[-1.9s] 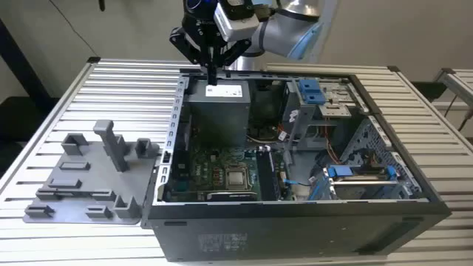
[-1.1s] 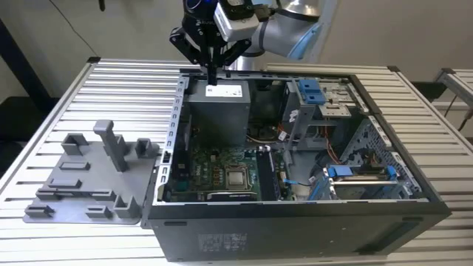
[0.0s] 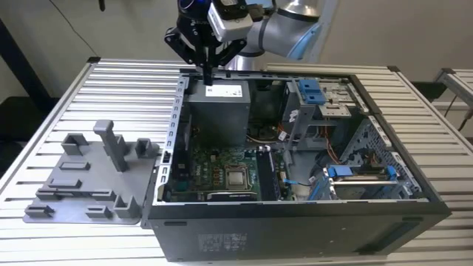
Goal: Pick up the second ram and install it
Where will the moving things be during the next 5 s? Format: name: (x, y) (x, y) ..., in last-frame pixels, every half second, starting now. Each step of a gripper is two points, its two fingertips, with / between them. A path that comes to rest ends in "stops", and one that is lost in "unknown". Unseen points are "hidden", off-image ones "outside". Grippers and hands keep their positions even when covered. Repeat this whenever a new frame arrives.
gripper: (208, 82)/(208, 82) (205, 82)/(205, 82) (202, 82)/(202, 82) (200, 82)/(199, 82) (197, 82)/(196, 82) (195, 82)/(194, 82) (192, 82)/(192, 82) (189, 82)/(189, 82) (185, 82)/(184, 82) (179, 82)/(179, 82) (173, 82)/(173, 82)

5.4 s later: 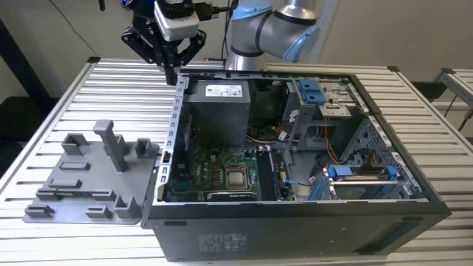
gripper: (172, 82)/(172, 82) (172, 82)/(172, 82) (172, 82)/(171, 82) (169, 82)/(169, 82) (165, 82)/(165, 82) (162, 82)/(161, 82) (157, 82)/(157, 82) (152, 82)/(152, 82) (147, 82)/(147, 82) (143, 82)/(142, 82) (138, 82)/(137, 81)

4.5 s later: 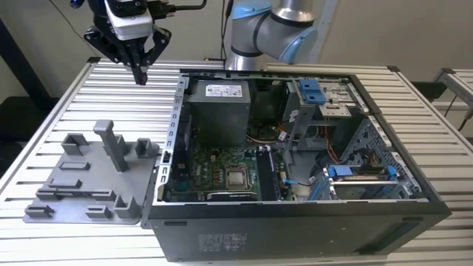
gripper: (143, 82)/(142, 82) (138, 82)/(137, 81) (133, 81)/(133, 81) (128, 81)/(128, 81) (124, 81)/(124, 81) (120, 81)/(120, 81) (117, 81)/(116, 81) (113, 81)/(112, 81) (109, 81)/(109, 81) (106, 81)/(106, 81) (102, 81)/(102, 81)

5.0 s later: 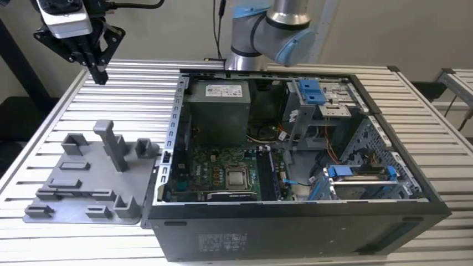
gripper: (102, 81)/(102, 81) (98, 81)/(98, 81) (94, 81)/(94, 81) (89, 81)/(89, 81) (85, 81)/(85, 81) (81, 81)/(80, 81) (77, 81)/(76, 81) (72, 81)/(72, 81) (64, 81)/(64, 81) (59, 81)/(58, 81) (59, 81)/(59, 81)

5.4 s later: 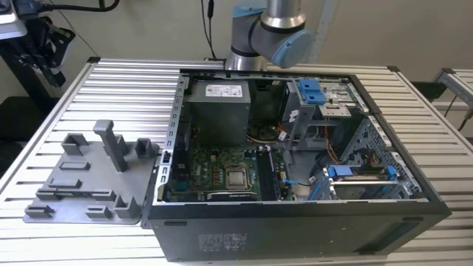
gripper: (58, 83)/(58, 83) (57, 88)/(57, 88) (54, 94)/(54, 94) (53, 100)/(53, 100) (54, 107)/(53, 107) (54, 112)/(53, 112) (52, 117)/(52, 117) (51, 122)/(50, 122) (49, 128)/(49, 128) (48, 132)/(48, 132) (47, 134)/(47, 133)

